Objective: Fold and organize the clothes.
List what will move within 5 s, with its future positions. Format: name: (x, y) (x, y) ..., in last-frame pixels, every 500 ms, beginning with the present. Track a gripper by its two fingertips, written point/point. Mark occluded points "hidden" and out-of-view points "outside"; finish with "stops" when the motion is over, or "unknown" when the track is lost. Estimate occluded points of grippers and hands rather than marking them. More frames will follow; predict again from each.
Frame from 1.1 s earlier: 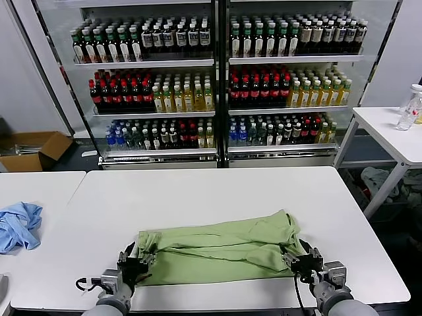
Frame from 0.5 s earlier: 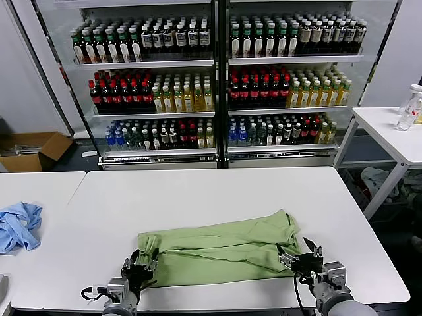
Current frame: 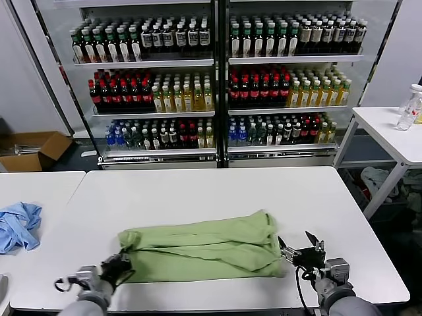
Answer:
light green polo shirt: (202, 250) (160, 243) (166, 240) (181, 241) (180, 243) (180, 243) (180, 243) (182, 243) (148, 233) (110, 220) (151, 215)
robot's left gripper: (128, 244)/(131, 244) (81, 216)/(82, 215) (142, 208)/(143, 207) (185, 217)/(188, 216) (177, 217)/(192, 215) (140, 230)/(163, 229) (143, 236)/(159, 234) (154, 232)/(156, 231) (133, 223)/(134, 222) (87, 193)/(88, 192) (173, 202)/(174, 201)
robot's right gripper: (305, 234)/(278, 238) (304, 231)/(277, 236) (304, 229)/(277, 234) (301, 225)/(275, 230) (299, 222)/(273, 227) (301, 222)/(274, 227) (303, 223)/(276, 228) (306, 224)/(279, 229) (309, 222)/(281, 226) (304, 219)/(276, 224) (304, 218)/(276, 222)

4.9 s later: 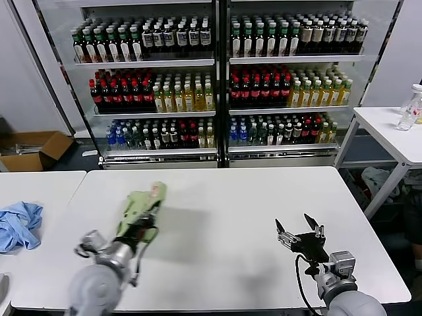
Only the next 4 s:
light green polo shirt: (140, 216) (191, 212) (204, 221) (208, 223) (208, 223) (214, 220) (217, 218) stops
robot's left gripper: (158, 201)/(159, 201) (213, 198)/(215, 197) (221, 201)/(232, 199) (163, 202)/(185, 198) (137, 207)/(160, 203) (131, 209)/(155, 205) (133, 208)/(157, 205) (132, 209)/(158, 208) (126, 217)/(153, 217)
robot's right gripper: (304, 217)/(276, 222) (303, 217)/(276, 221) (294, 212)/(268, 216) (269, 210)/(246, 212) (249, 209)/(234, 209) (243, 199)/(241, 199) (254, 185)/(246, 187) (285, 195)/(261, 200) (311, 209)/(282, 213)

